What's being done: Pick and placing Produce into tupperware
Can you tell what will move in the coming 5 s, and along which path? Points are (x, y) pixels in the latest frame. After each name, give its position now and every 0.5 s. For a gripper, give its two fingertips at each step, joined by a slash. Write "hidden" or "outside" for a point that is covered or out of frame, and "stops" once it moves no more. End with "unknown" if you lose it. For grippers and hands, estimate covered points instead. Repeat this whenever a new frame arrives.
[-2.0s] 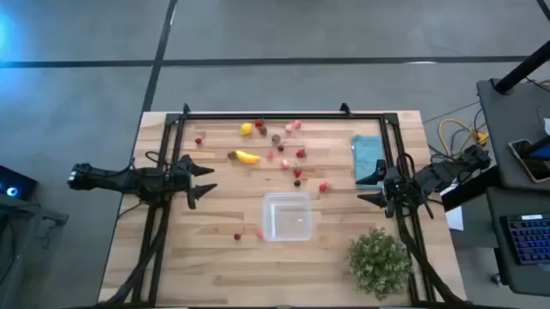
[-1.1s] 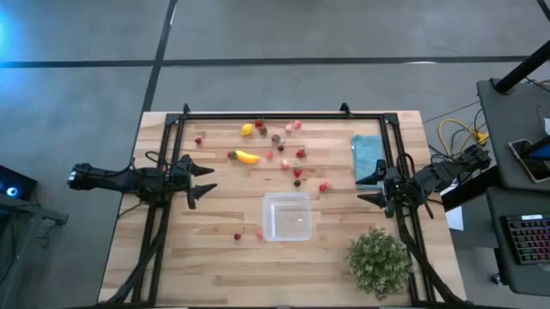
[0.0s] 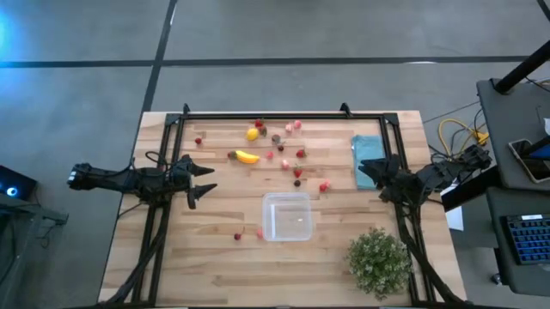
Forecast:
robot's right gripper: (358, 168)/(360, 163) (358, 177)/(360, 163) (374, 174)/(370, 160) (418, 142)/(410, 130) (386, 102)/(400, 97) (362, 167)/(375, 166) (344, 185)/(356, 180) (331, 191)/(332, 178) (335, 191)/(336, 179) (332, 191)/(331, 179) (329, 191)/(329, 179)

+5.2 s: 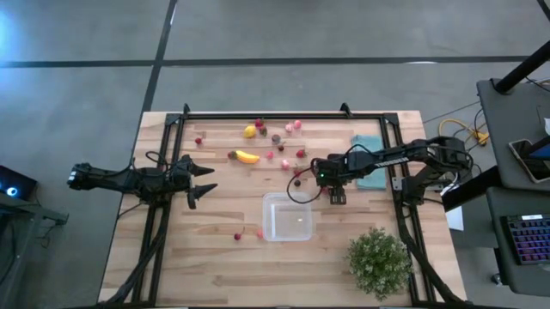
robot's right gripper: (330, 189)/(329, 178) (328, 186)/(328, 180) (326, 182)/(326, 177) (308, 179)/(308, 173) (293, 213)/(293, 207) (299, 211)/(302, 198) (315, 190)/(320, 177) (325, 192)/(327, 178) (322, 193)/(324, 180) (322, 192)/(324, 182) (320, 190)/(321, 184)

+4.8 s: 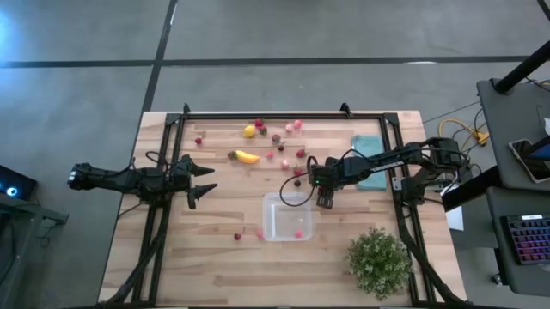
robot's right gripper: (319, 190)/(321, 183) (321, 188)/(322, 183) (303, 182)/(305, 177) (288, 215)/(289, 209) (289, 202)/(295, 190) (297, 174)/(308, 169) (294, 175)/(305, 171) (295, 180)/(305, 175) (290, 182)/(301, 180) stops

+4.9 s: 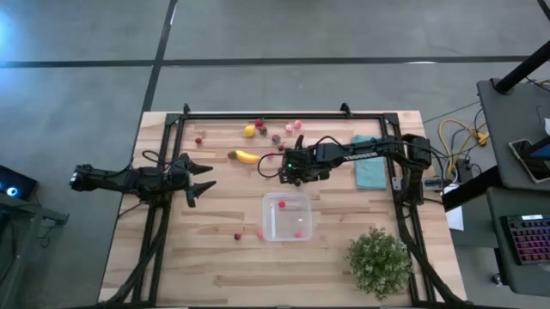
dark cherry: (297, 183) hidden hidden hidden hidden hidden hidden hidden (301, 218) stops
robot's right gripper: (290, 180)/(301, 179) (291, 178)/(302, 178) (293, 182)/(305, 180) (290, 184)/(301, 182) (296, 184)/(302, 183) (296, 182)/(301, 181) (290, 193)/(295, 191) (289, 206)/(300, 201) (296, 179)/(309, 173) (293, 179)/(304, 173) (293, 177)/(303, 171)

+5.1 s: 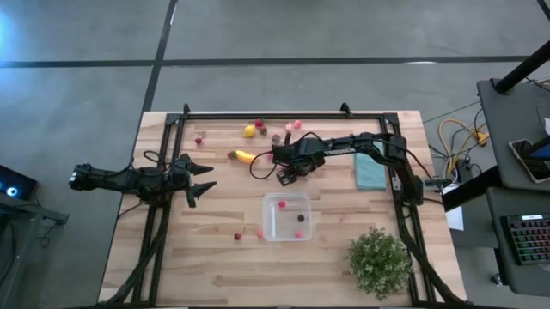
robot's right gripper: (293, 177)/(302, 172) (294, 176)/(300, 172) (285, 174)/(291, 171) (287, 213)/(294, 209) (286, 205)/(299, 197) (294, 168)/(302, 157) (302, 153)/(304, 141) (305, 156)/(306, 144) (300, 158)/(302, 147) stops

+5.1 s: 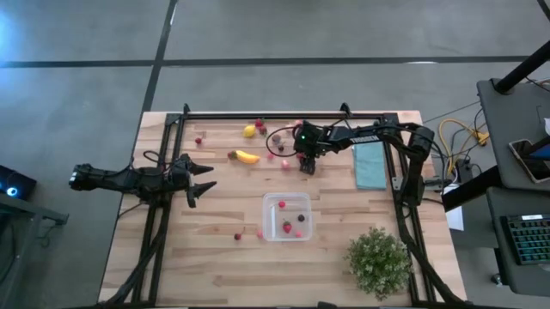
red strawberry: (301, 154) (301, 154) hidden (295, 165) (289, 185) (284, 204) (281, 215) stops
robot's right gripper: (300, 161)/(303, 151) (298, 157)/(300, 150) (297, 155)/(300, 150) (292, 170)/(294, 164) (284, 216)/(287, 208) (275, 196)/(286, 183) (306, 124)/(319, 120) (300, 118)/(312, 115) (294, 128)/(305, 122) (295, 128)/(304, 123) (292, 127)/(300, 122)

